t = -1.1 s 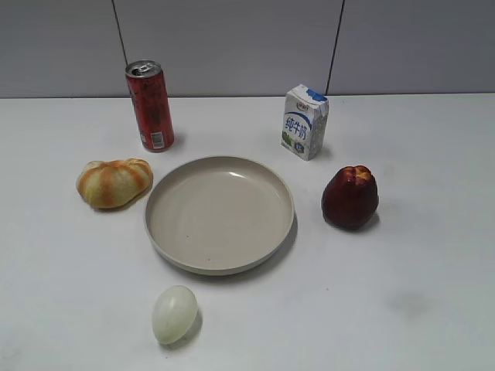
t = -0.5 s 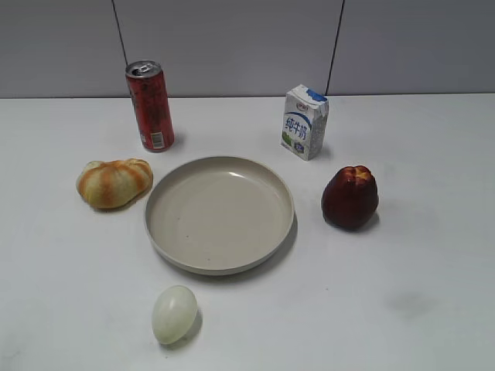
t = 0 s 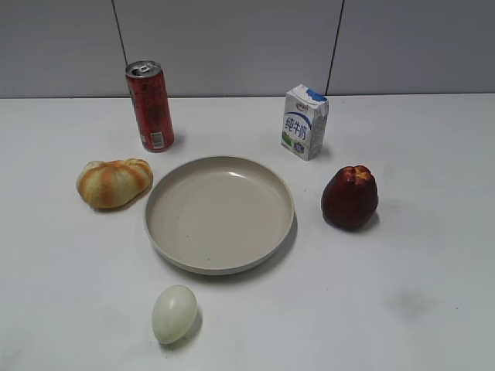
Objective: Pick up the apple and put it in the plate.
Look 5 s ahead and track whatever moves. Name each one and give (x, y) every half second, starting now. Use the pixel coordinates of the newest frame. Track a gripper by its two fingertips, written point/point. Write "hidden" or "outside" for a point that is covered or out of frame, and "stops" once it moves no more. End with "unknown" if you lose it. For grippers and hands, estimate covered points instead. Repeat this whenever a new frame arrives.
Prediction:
dark red apple: (350, 198) (350, 198) (350, 198) (348, 188) (287, 153) (225, 193) (234, 202) stops
robot's right gripper: outside (403, 132)/(445, 125) (343, 161)/(387, 147) (346, 187)/(382, 177) (296, 126)/(333, 121) (226, 184)/(259, 170) (229, 192)/(269, 173) (337, 73)/(393, 58) outside outside outside

